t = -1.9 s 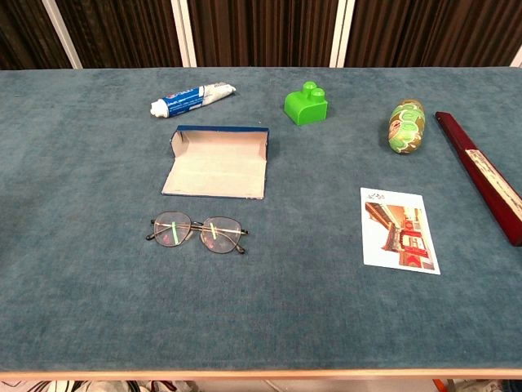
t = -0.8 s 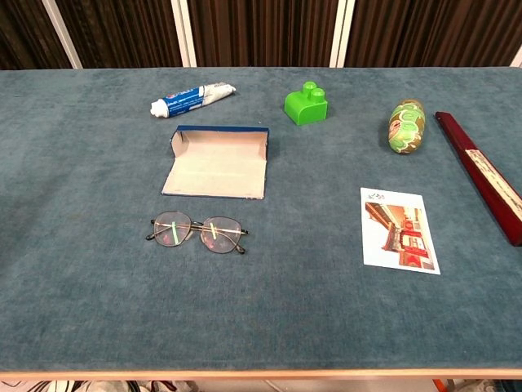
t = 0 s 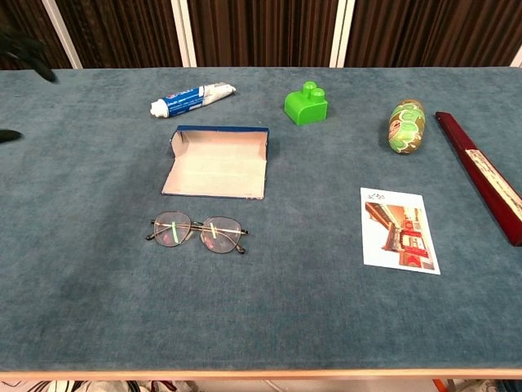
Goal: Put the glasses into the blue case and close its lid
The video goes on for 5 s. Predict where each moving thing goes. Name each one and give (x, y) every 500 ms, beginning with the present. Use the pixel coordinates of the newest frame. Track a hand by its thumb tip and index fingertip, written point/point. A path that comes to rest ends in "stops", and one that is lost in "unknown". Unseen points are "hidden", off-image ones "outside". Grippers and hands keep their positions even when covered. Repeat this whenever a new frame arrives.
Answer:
wire-framed glasses: (197, 233) (197, 233) (197, 233) (197, 233) (196, 232) (195, 231) (194, 225) (203, 197) (209, 168) (212, 151) (214, 152)
five-fingered robot hand: (20, 135)/(55, 80) (167, 193)/(185, 171) (184, 213)/(195, 198) (194, 225)/(200, 215) (195, 225)/(199, 217) (196, 225)/(198, 220) (194, 219)/(196, 215) (199, 192)/(201, 188) (204, 166)/(206, 161) (208, 151)/(211, 145) (211, 152)/(214, 146)

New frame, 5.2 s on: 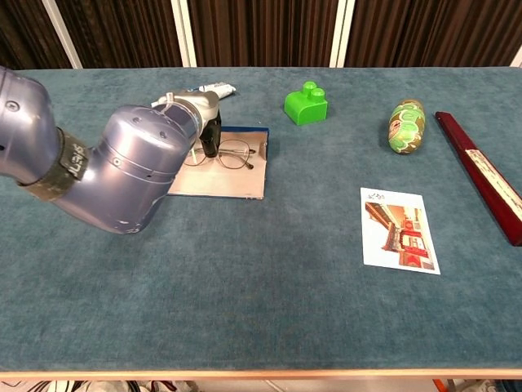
wire-framed glasses: (215, 153) (220, 151) (226, 149) stops
five-fingered robot hand: (212, 153)/(215, 146) (217, 152)/(219, 145) (224, 150)/(226, 143) (225, 150)/(227, 142) (225, 147)/(229, 133) (220, 142)/(230, 115) (215, 175)/(229, 133) (213, 188)/(226, 143) (215, 181)/(226, 137) (210, 182)/(221, 139) (212, 187)/(223, 142)

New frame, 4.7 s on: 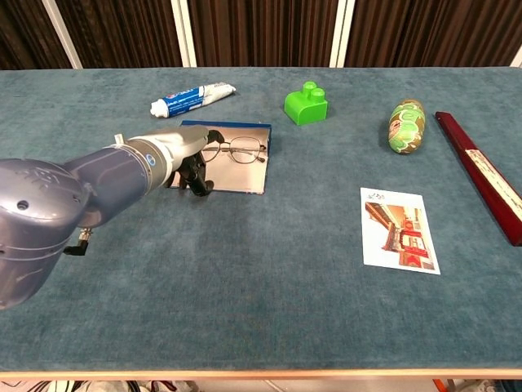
wire-framed glasses: (226, 149) (227, 149) (225, 146) (222, 143) (221, 141) stops
five-fingered robot hand: (211, 185)/(222, 141) (213, 188)/(223, 143) (211, 184)/(221, 140) (209, 180)/(219, 136) (208, 177)/(217, 134) (209, 174)/(219, 130) (205, 179)/(217, 135) (205, 180)/(216, 137) (209, 178)/(219, 136) (209, 180)/(218, 137) (207, 175)/(216, 135)

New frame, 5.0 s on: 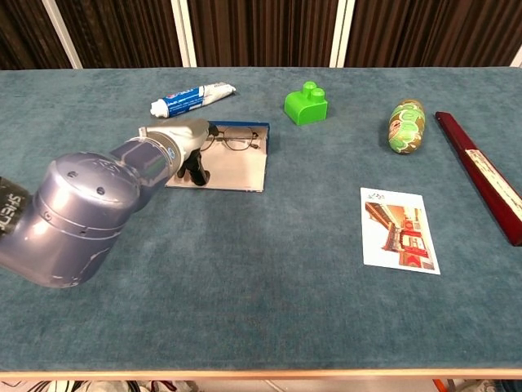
wire-framed glasses: (219, 139) (219, 139) (219, 139) (219, 139) (219, 139) (219, 139) (219, 138) (221, 135) (223, 131) (224, 128) (225, 127)
blue glasses case: (219, 156) (219, 155) (219, 155) (219, 155) (219, 155) (219, 155) (219, 154) (222, 149) (225, 142) (227, 135) (228, 133)
five-fingered robot hand: (207, 175)/(216, 135) (214, 179)/(226, 134) (210, 188)/(228, 134) (197, 195)/(224, 134) (197, 192)/(227, 133) (200, 192)/(231, 135) (201, 192)/(231, 139) (201, 188)/(230, 140) (201, 176)/(225, 141) (207, 159)/(223, 136) (208, 150)/(219, 132)

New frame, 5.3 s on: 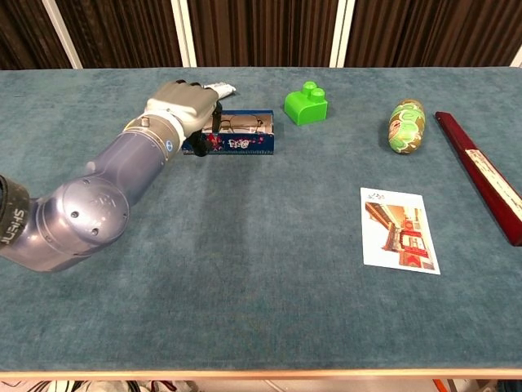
wire-framed glasses: (225, 127) (225, 127) (225, 127) (223, 128) (212, 138) (194, 150) hidden hidden hidden hidden hidden
blue glasses case: (228, 133) (228, 133) (228, 133) (225, 134) (214, 144) (195, 155) (195, 152) (197, 151) (198, 148) (197, 146) (195, 145)
five-fingered robot hand: (207, 149)/(215, 132) (208, 152)/(214, 137) (207, 150)/(211, 136) (199, 149)/(204, 136) (180, 152)/(184, 141) (157, 155)/(162, 144) (164, 142)/(170, 129) (171, 137)/(177, 123) (175, 133)/(181, 119) stops

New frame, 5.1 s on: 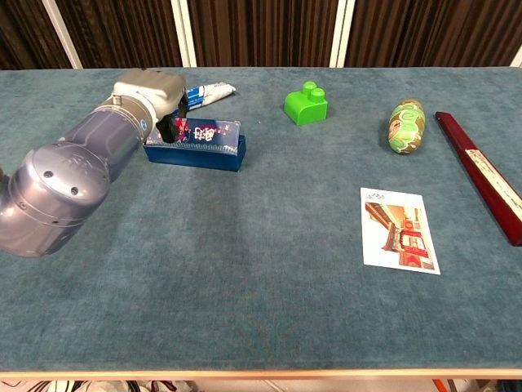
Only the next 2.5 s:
five-fingered robot hand: (175, 135)/(182, 118) (178, 134)/(190, 103) (171, 125)/(186, 72) (91, 118)/(116, 53) outside outside

